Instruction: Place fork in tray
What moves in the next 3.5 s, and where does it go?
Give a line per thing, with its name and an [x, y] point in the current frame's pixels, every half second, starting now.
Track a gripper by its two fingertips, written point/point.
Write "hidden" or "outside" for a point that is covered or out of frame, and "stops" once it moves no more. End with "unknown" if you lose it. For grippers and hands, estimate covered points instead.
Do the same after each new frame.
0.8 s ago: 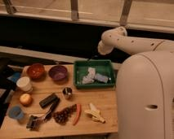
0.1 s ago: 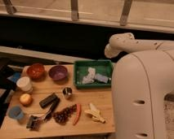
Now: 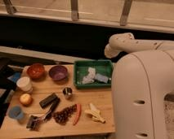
dark fork: [101, 60] [105, 62] hidden hidden [103, 66] [103, 67] [103, 68] [102, 70]
robot's right gripper: [107, 54]/[110, 57] [109, 55]/[112, 59] [114, 61]/[117, 64] [114, 65]/[116, 68] [110, 65]/[112, 69] [107, 64]/[112, 72] [106, 63]/[113, 73] [101, 63]/[108, 73]

